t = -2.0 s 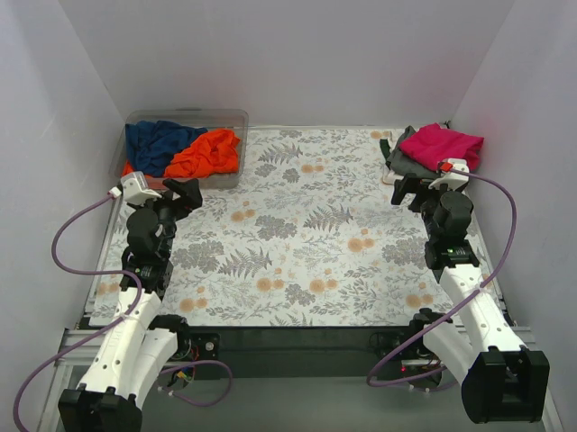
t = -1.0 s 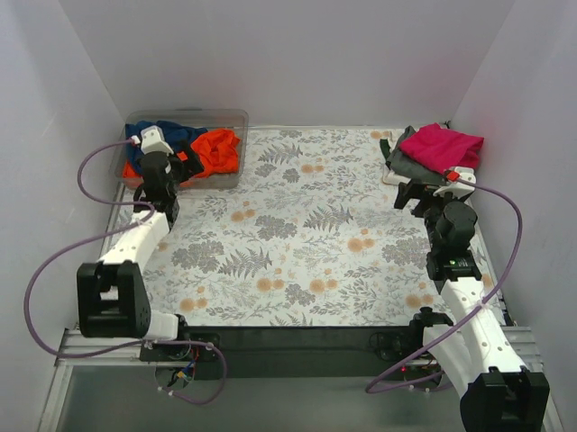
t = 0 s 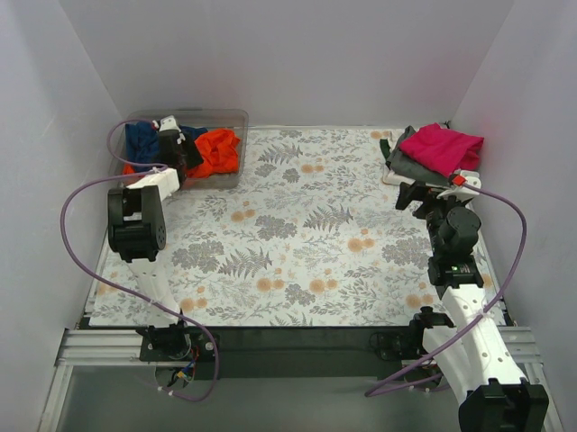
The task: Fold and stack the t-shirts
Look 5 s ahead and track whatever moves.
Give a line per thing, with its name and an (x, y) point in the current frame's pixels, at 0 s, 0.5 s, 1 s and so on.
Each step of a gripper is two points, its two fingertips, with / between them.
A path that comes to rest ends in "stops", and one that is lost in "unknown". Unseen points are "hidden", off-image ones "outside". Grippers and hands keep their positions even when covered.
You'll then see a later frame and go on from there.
orange t-shirt: (197, 156) (197, 156) (200, 150) (227, 140) (253, 168) (278, 196) (299, 219) stops
robot's left gripper: (185, 161)/(199, 155) (192, 165)/(195, 164) (204, 127)/(207, 126) (237, 89)/(240, 89) (258, 76)/(259, 79) (291, 90)/(292, 93) (283, 163)/(301, 163) (271, 216)/(295, 221) (258, 239)/(281, 243) (263, 241)/(279, 244) (274, 243)/(278, 244)
robot's right gripper: (403, 182)/(439, 187) (407, 182)/(443, 187) (404, 183)/(441, 189) (400, 185)/(435, 189) (388, 187)/(423, 185) (383, 184)/(416, 180) (379, 187)/(410, 184) (343, 201)/(369, 195) (343, 200)/(370, 194) stops

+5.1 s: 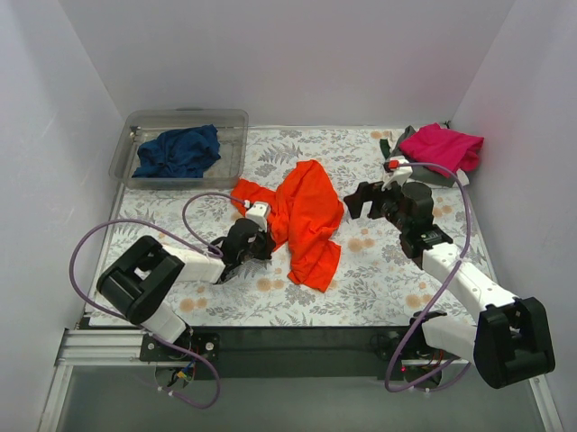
orange t-shirt: (300, 220) (299, 218) (296, 219) (294, 219) (294, 219) (294, 219) (293, 217) (295, 208) (303, 198) (320, 224) (317, 265)
robot's left gripper: (273, 242)/(276, 243) (247, 212)/(252, 212) (222, 216)/(226, 215) (218, 216)/(223, 215) (218, 216)/(222, 215) (218, 216)/(222, 215) (213, 216)/(218, 215) (185, 165)/(190, 163) (167, 144)/(173, 144) (167, 154)/(172, 154) (220, 229)/(224, 228)
robot's right gripper: (345, 197)/(372, 191) (339, 200)/(365, 197) (337, 198)/(353, 196) (329, 199)/(342, 197) (330, 203)/(341, 201) (324, 205)/(334, 203) (334, 199)/(336, 199) (373, 153)/(376, 152) (428, 136)/(432, 136) (448, 135)/(452, 135) (385, 216)/(388, 216)

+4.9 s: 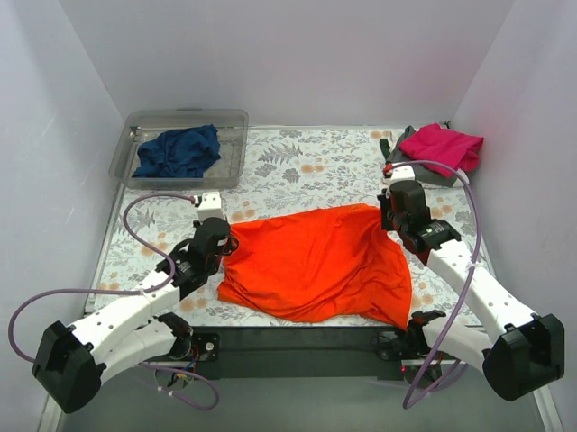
orange t-shirt: (317, 265) (317, 265) (317, 265) (317, 265) (317, 265) (319, 261) (326, 245) (325, 245) (324, 251) stops
robot's right gripper: (385, 212)/(387, 212) (372, 233)/(395, 229) (352, 207)/(374, 204) (365, 207)/(383, 207) (363, 210)/(377, 211) (369, 203)/(371, 203) (371, 139)/(373, 139) (337, 165)/(339, 165) (350, 214)/(360, 212) (346, 192)/(362, 189) (349, 201)/(363, 200)

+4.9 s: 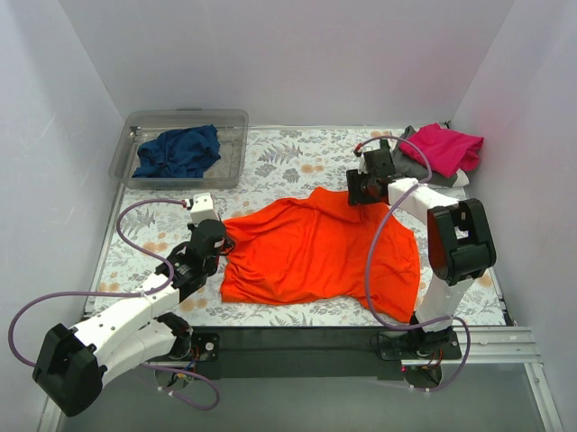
robot's right gripper: (350, 201)/(363, 199) (355, 197)/(370, 195) (349, 191)/(361, 189) (350, 199)/(360, 198) (357, 192)/(361, 192) (358, 193)/(365, 193) (355, 201)/(360, 200) (352, 195)/(354, 194) (333, 217)/(337, 215) (331, 215)/(340, 211) (327, 217)/(336, 214)

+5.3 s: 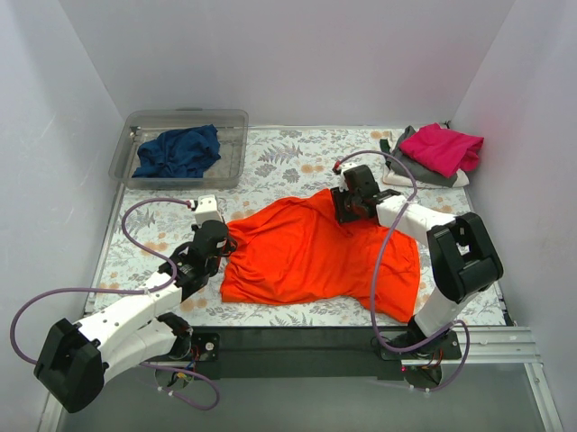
robot's left gripper: (221, 230)/(225, 230) (221, 230)/(226, 229) (221, 230)/(225, 229) (221, 230)/(226, 229) (222, 230)/(226, 229) (222, 230)/(226, 229) (222, 230)/(226, 229) (222, 231)/(226, 230) (214, 227)/(218, 226) stops
robot's right gripper: (336, 217)/(345, 214) (338, 214)/(348, 211) (336, 201)/(346, 199) (345, 206)/(355, 205) (346, 209)/(356, 208) (345, 215)/(354, 215) (345, 216)/(349, 216) (349, 208)/(351, 208) (369, 194)/(372, 194) (376, 198)/(380, 198) (371, 202)/(381, 203)

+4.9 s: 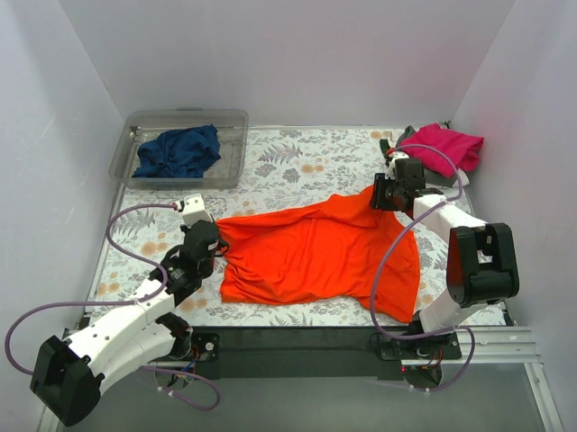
orange t-shirt: (326, 253) (326, 253) (327, 252) (328, 249) (326, 236) (330, 199) (340, 188) (338, 213) (321, 255) (309, 258) (309, 258)
robot's left gripper: (211, 226)/(215, 224) (213, 227)/(217, 226) (213, 227)/(217, 226) (213, 227)/(217, 226) (209, 193)/(214, 192) (193, 133)/(198, 132) (177, 134)/(182, 136) (174, 146)/(179, 148) (228, 189)/(233, 189) (223, 209)/(227, 208) (219, 207)/(223, 206)
robot's right gripper: (371, 203)/(381, 203) (368, 201)/(378, 202) (371, 197)/(373, 197) (382, 178)/(385, 178) (402, 153)/(405, 153) (435, 95)/(439, 94) (460, 81)/(464, 79) (523, 81)/(530, 77) (383, 144)/(386, 143) (377, 168)/(379, 168) (349, 176)/(352, 175)

